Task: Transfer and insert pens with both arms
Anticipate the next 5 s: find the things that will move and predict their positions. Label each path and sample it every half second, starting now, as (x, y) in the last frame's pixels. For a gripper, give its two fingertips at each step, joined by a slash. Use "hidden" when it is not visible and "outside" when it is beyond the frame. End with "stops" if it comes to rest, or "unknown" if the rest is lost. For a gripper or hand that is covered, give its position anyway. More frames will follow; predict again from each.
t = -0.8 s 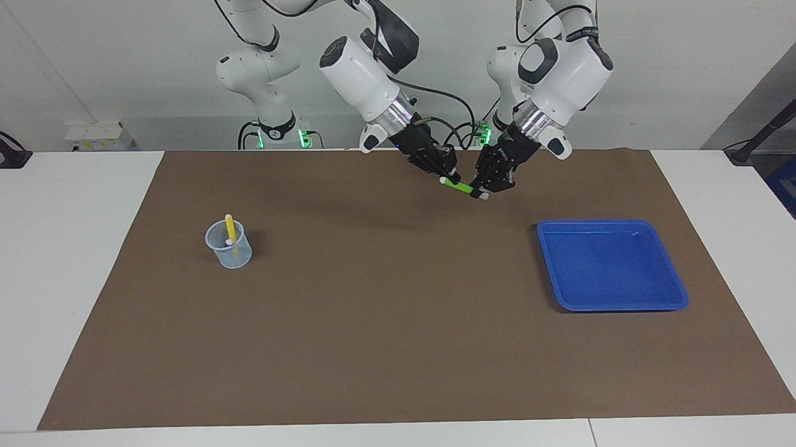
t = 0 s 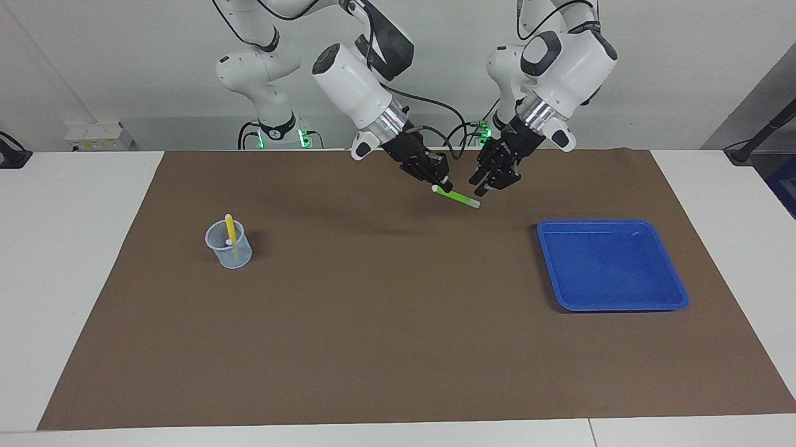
green pen: (455, 196) (422, 199) (387, 201) (304, 199) (247, 220) (235, 234) (233, 242) (231, 250) stops
robot's left gripper: (478, 195)/(473, 185) (481, 193)/(474, 180) (490, 188)/(491, 179) (532, 177)/(544, 173) (574, 167)/(603, 166) (598, 163)/(632, 161) (602, 167)/(637, 165) (606, 171)/(642, 169) (590, 174)/(627, 174) (603, 167)/(644, 166) (596, 164)/(637, 163)
robot's right gripper: (445, 189)/(450, 189) (435, 192)/(440, 191) (380, 198)/(386, 197) (295, 195)/(301, 192) (235, 214)/(241, 210) (226, 222)/(232, 218) (230, 222)/(236, 218) (219, 228)/(242, 213) (203, 187)/(243, 167) (206, 141)/(251, 124) (221, 165)/(263, 148)

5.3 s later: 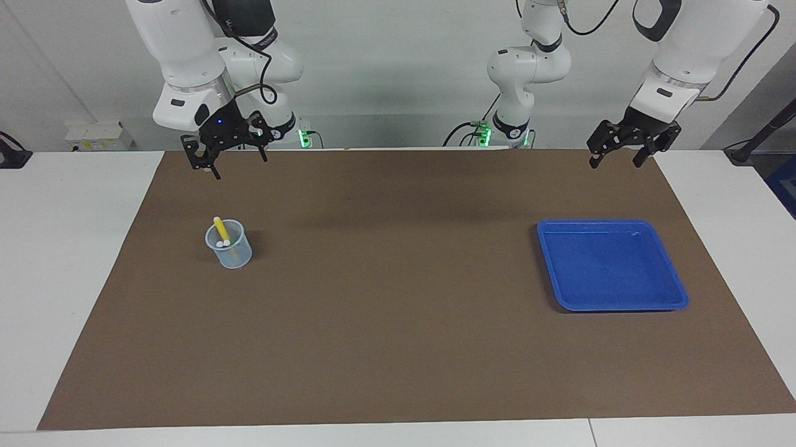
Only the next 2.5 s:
robot's right gripper: (220, 176)/(263, 160) (227, 185)/(270, 170) (226, 190)/(269, 175) (219, 188)/(264, 174) (201, 185)/(246, 173) (199, 177)/(244, 165)

